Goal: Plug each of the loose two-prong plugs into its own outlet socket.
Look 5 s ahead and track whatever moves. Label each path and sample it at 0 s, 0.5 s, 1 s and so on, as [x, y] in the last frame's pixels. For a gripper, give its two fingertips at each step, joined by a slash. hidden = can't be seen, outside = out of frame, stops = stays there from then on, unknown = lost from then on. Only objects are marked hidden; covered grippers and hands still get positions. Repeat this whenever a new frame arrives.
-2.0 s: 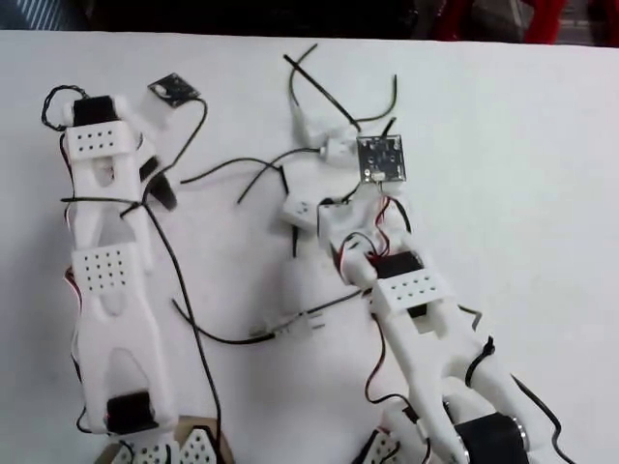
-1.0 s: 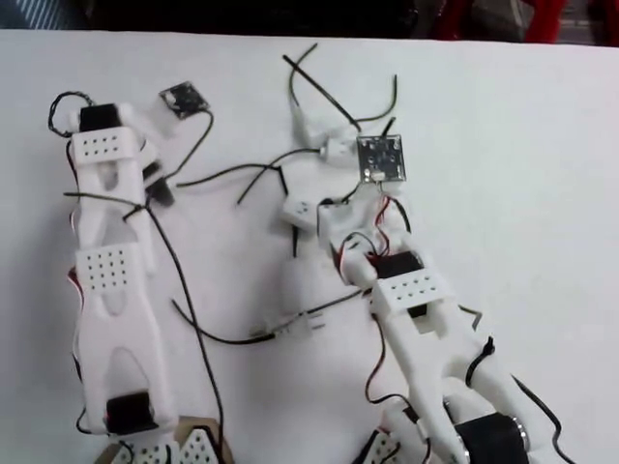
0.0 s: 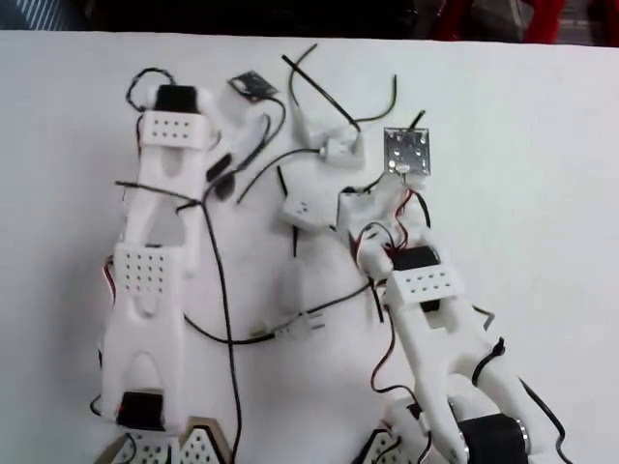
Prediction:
white outlet socket with black wire: [198, 200] [242, 221] [237, 227] [234, 230] [234, 230] [234, 230] [234, 230] hidden hidden hidden hidden
left gripper: [223, 200]/[196, 190] [251, 237]/[229, 218] [264, 216]/[243, 204] [244, 205]/[221, 191] [196, 177]/[166, 177] [168, 169]/[133, 175] [122, 174]/[86, 186] [108, 179]/[74, 195] stops
right gripper: [348, 190]/[368, 191] [351, 187]/[370, 188] [351, 187]/[370, 188] [351, 187]/[370, 188] [336, 198]/[355, 196] [298, 200]/[317, 194] [244, 207]/[260, 198] [229, 227]/[245, 216] [227, 231]/[243, 219] [230, 237]/[246, 225] [233, 235]/[249, 223]

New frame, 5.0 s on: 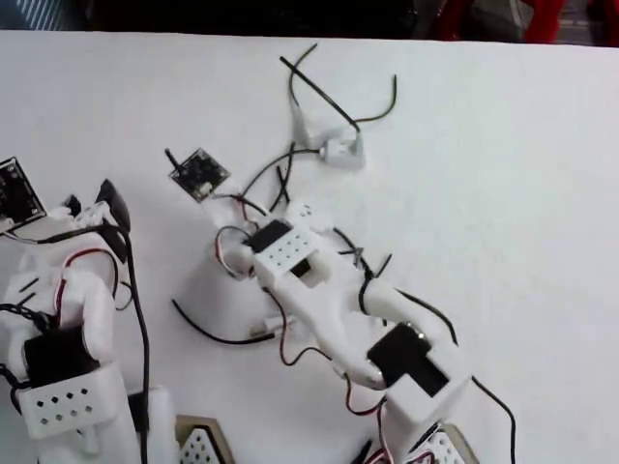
white outlet socket with black wire: hidden [257, 172] [268, 179] [268, 179] [268, 179] [266, 180] [258, 184] [259, 184] [236, 179] stops
white two-prong plug with black wire: hidden [243, 155] [264, 156] hidden hidden hidden [244, 183] [244, 180] [217, 181] [211, 189] [211, 189]
right gripper: [233, 235]/[249, 223] [233, 147]/[251, 144] [254, 152]/[274, 148] [251, 177]/[271, 170] [264, 187]/[282, 180] [262, 191]/[280, 183] [243, 198]/[259, 185] [239, 197]/[258, 185] [220, 200]/[244, 185] [243, 196]/[268, 186] [252, 233]/[276, 223]

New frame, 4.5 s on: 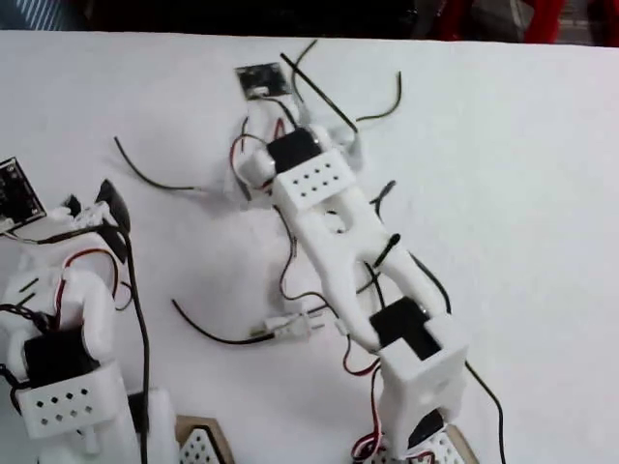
white two-prong plug with black wire: [295, 327] [295, 327] [295, 327] [295, 327] [295, 327] [295, 327] [295, 327] [295, 327] [295, 327] [298, 319] [361, 286]
white two-prong plug with black wire: [278, 324] [278, 324] [278, 324] [278, 324] [278, 324] [278, 324] [278, 324] [278, 324] [278, 324] [282, 310] [282, 311]
right gripper: [243, 196]/[268, 186] [252, 233]/[276, 223] [262, 271]/[285, 261] [279, 295]/[302, 287] [307, 300]/[333, 296] [332, 302]/[360, 300] [329, 307]/[352, 297] [302, 328]/[320, 309] [289, 342]/[304, 319] [293, 329]/[305, 310] [355, 296]/[368, 279]

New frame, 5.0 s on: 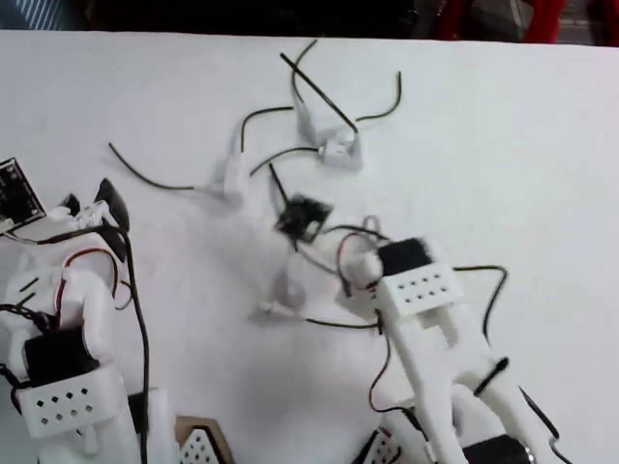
white two-prong plug with black wire: [361, 286] [375, 280] [389, 274] [392, 273] [395, 282] [386, 236] [355, 209] [382, 193] [405, 188] stops
white outlet socket with black wire: [296, 277] [296, 277] [296, 277] [296, 277] [296, 277] [296, 277] [296, 277] [296, 277] [295, 277] [289, 276] [269, 270]
left gripper: [106, 178]/[73, 194] [106, 178]/[73, 194] [106, 178]/[73, 194] [106, 178]/[73, 194] [106, 178]/[73, 194] [109, 178]/[75, 193] [207, 195]/[161, 198] [249, 218]/[210, 215] [299, 241]/[254, 231] [318, 276]/[274, 260] [283, 260]/[251, 248]
right gripper: [355, 296]/[368, 279] [369, 289]/[383, 274] [383, 282]/[398, 269] [387, 282]/[402, 268] [391, 293]/[405, 276] [380, 246]/[397, 234] [344, 206]/[366, 206] [374, 188]/[394, 197] [398, 182]/[416, 192] stops

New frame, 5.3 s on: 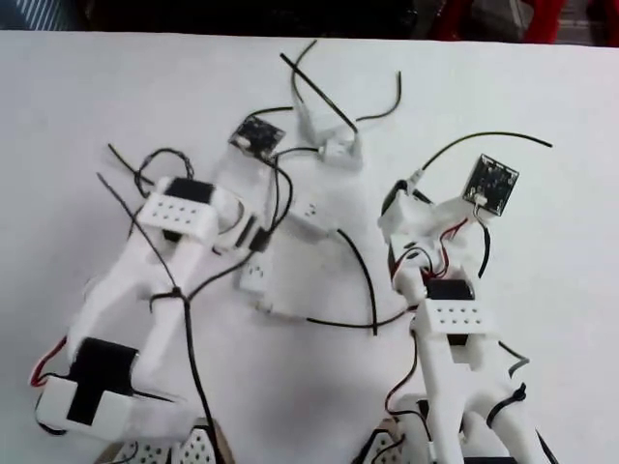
white two-prong plug with black wire: [407, 188] [407, 188] [407, 188] [407, 189] [386, 197] [359, 207] [292, 228] [276, 228] [301, 213] [322, 200] [320, 203]
white outlet socket with black wire: [256, 271] [256, 272] [271, 271] [224, 253] [213, 252] [211, 256] [211, 257] [211, 254] [211, 250] [215, 244] [234, 236]
white two-prong plug with black wire: [282, 311] [282, 311] [282, 311] [263, 310] stops
left gripper: [265, 246]/[234, 239] [266, 268]/[235, 251] [290, 306]/[257, 280] [238, 281]/[204, 260] [213, 262]/[179, 252] [196, 245]/[162, 247] [187, 253]/[155, 257] [194, 260]/[164, 258] [209, 262]/[182, 251] [228, 261]/[203, 242] [256, 241]/[224, 228]
right gripper: [400, 181]/[419, 192] [400, 181]/[419, 192] [400, 182]/[419, 193] [400, 183]/[419, 194] [378, 192]/[397, 199] [349, 204]/[370, 205] [283, 227]/[303, 222] [267, 227]/[287, 221] [291, 210]/[311, 206] [311, 196]/[332, 194] [309, 199]/[329, 197]

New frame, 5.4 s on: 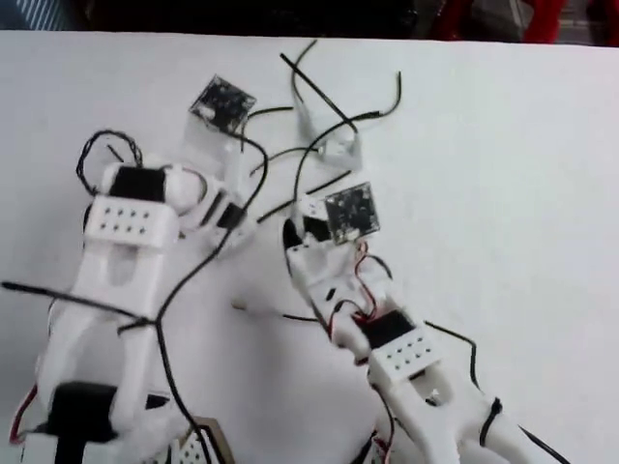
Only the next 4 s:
white two-prong plug with black wire: [299, 223] [268, 265] [262, 272] [257, 279] [251, 286] [239, 262] [226, 237] [222, 227] [225, 230]
left gripper: [241, 216]/[209, 208] [263, 246]/[229, 235] [256, 251]/[222, 242] [250, 256]/[215, 248] [243, 261]/[208, 255] [211, 242]/[177, 243] [179, 223]/[145, 230] [166, 216]/[133, 225] [166, 216]/[133, 225]
right gripper: [288, 221]/[309, 218] [257, 268]/[277, 257] [252, 273]/[272, 263] [248, 278]/[268, 269] [243, 283]/[263, 276] [228, 262]/[249, 253] [214, 241]/[234, 231] [211, 232]/[231, 222] [214, 236]/[233, 225]

